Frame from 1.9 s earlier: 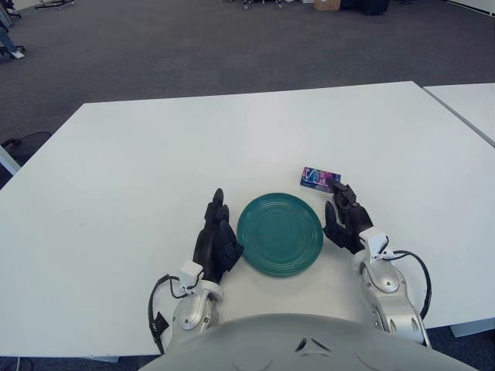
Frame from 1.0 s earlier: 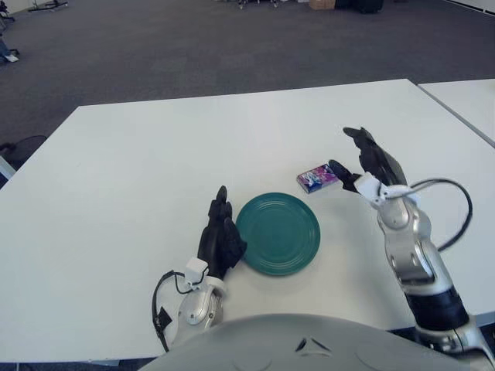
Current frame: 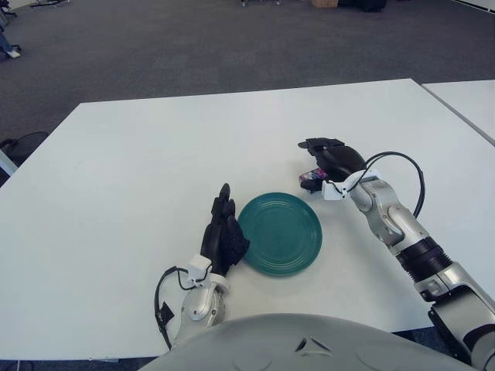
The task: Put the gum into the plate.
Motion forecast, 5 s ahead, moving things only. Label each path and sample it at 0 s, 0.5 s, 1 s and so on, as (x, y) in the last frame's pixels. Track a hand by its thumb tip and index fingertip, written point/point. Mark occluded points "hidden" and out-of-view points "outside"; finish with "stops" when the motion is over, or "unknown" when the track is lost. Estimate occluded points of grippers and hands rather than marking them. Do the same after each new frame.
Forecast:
blue and pink gum pack: (318, 178) (318, 178) (318, 178) (318, 178) (318, 177) (316, 172) (312, 167) (311, 164) (308, 141) (296, 146) (281, 191)
right robot hand: (302, 184)/(299, 145) (311, 194)/(305, 156) (319, 201)/(311, 165) (321, 200)/(311, 166) (321, 196)/(310, 165) (316, 185)/(308, 160) (310, 179)/(302, 155) (307, 176)/(301, 151) (302, 156)/(303, 128) (291, 163)/(293, 131) (283, 211)/(272, 176)

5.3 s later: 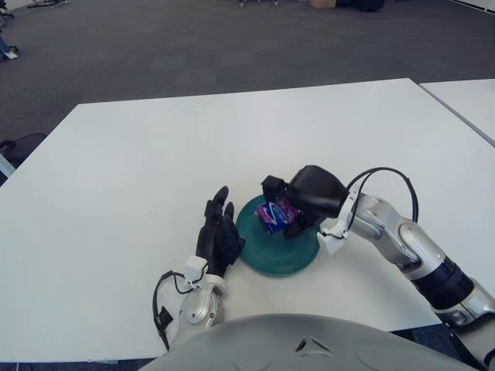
blue and pink gum pack: (279, 213) (283, 223) (288, 233) stops
left robot hand: (230, 203)/(226, 187) (231, 203)/(227, 187) (231, 203)/(227, 187) (232, 202)/(227, 186) (233, 201)/(227, 186) (228, 203)/(223, 187) (226, 206)/(221, 190) (225, 209)/(220, 193) (225, 211)/(220, 194) stops
right robot hand: (285, 234)/(268, 198) (291, 237)/(271, 202) (297, 240)/(275, 206) (291, 228)/(274, 190) (286, 216)/(272, 174) (312, 186)/(315, 166) (325, 197)/(338, 177) (326, 197)/(336, 179) (319, 198)/(328, 180) (317, 197)/(324, 179) (317, 196)/(324, 179)

